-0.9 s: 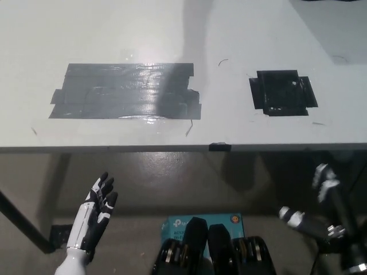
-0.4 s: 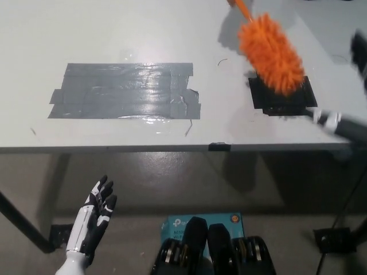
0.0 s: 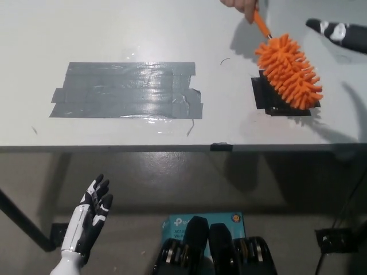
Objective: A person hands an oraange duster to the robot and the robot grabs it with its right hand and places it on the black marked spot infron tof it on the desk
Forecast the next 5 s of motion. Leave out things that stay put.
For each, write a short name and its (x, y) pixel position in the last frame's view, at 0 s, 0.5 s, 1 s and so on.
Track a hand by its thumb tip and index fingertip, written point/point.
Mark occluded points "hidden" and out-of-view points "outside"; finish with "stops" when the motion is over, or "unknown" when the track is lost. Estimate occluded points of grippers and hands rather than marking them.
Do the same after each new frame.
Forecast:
orange duster: (285, 65) (287, 54) (288, 57) (290, 74) (293, 61) (325, 3) (332, 9) (312, 66) (279, 88) stops
left robot hand: (110, 195)/(101, 175) (108, 193)/(100, 173) (109, 192)/(101, 171) (110, 188)/(102, 167) (106, 184)/(100, 164) (106, 184)/(100, 163) (106, 183)/(100, 161) (104, 182)/(99, 160) (104, 179)/(98, 158) (103, 180)/(98, 158) (108, 178)/(103, 157)
right robot hand: (306, 23)/(358, 0) (271, 18)/(313, 0) (268, 79)/(294, 41) (282, 99)/(294, 72) (292, 82)/(304, 59) (309, 5)/(325, 0) (318, 20)/(333, 0) (304, 88)/(318, 64) (267, 87)/(278, 50) (254, 59)/(264, 13) (280, 78)/(297, 11)
human hand: (257, 10)/(251, 23) (256, 0)/(250, 13) (263, 0)/(256, 13) (261, 22)/(256, 37) (259, 18)/(256, 32) outside outside outside outside outside outside

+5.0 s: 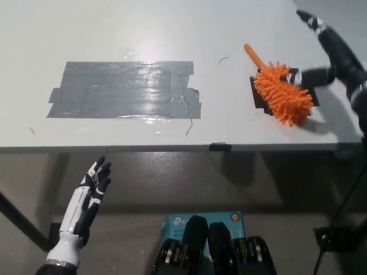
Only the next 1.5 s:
left robot hand: (108, 178)/(103, 157) (104, 180)/(106, 162) (112, 182)/(111, 163) (117, 189)/(111, 169)
right robot hand: (280, 78)/(297, 11) (290, 182)/(300, 122) (264, 215)/(284, 155) (255, 219)/(277, 164)

